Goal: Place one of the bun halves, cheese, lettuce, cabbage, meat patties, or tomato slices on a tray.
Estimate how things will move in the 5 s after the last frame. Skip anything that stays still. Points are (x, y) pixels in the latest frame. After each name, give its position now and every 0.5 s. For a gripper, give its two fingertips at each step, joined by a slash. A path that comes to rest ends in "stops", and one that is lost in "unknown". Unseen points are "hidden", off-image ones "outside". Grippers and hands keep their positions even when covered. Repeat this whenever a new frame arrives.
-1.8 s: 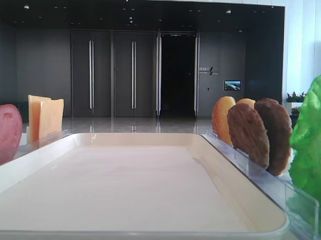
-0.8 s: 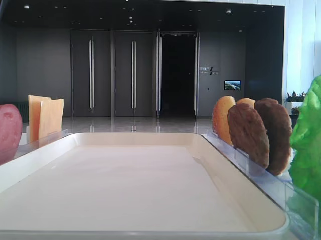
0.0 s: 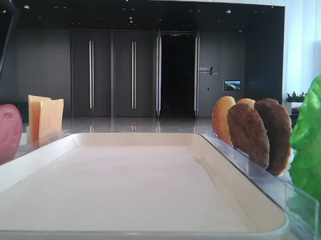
toasted bun half: hidden hidden hidden hidden hidden hidden hidden hidden hidden (21, 51) (47, 70)

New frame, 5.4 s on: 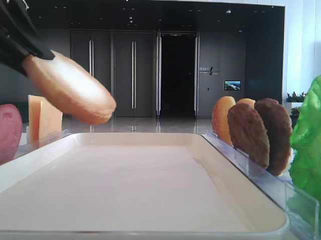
toasted bun half: (70, 88) (109, 106) (123, 125) (129, 140) (132, 150) (127, 162) (126, 163) (121, 167) (115, 176) (112, 188) (112, 191)
black robot gripper: (51, 56)/(29, 75) (90, 74)/(71, 94) (104, 95)/(86, 114) (111, 111)/(94, 130) (115, 120)/(98, 139) (110, 131)/(92, 150) (108, 134)/(89, 152) (110, 131)/(79, 162) (112, 131)/(61, 176) (112, 131)/(52, 183) (106, 126)/(45, 182)

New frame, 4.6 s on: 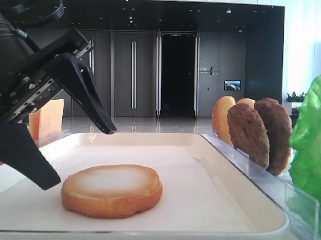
black robot gripper: (112, 130)/(51, 184) (106, 122)/(45, 178) (121, 60)/(74, 100) (99, 31)/(58, 53) (60, 32)/(19, 38) outside outside outside outside outside outside

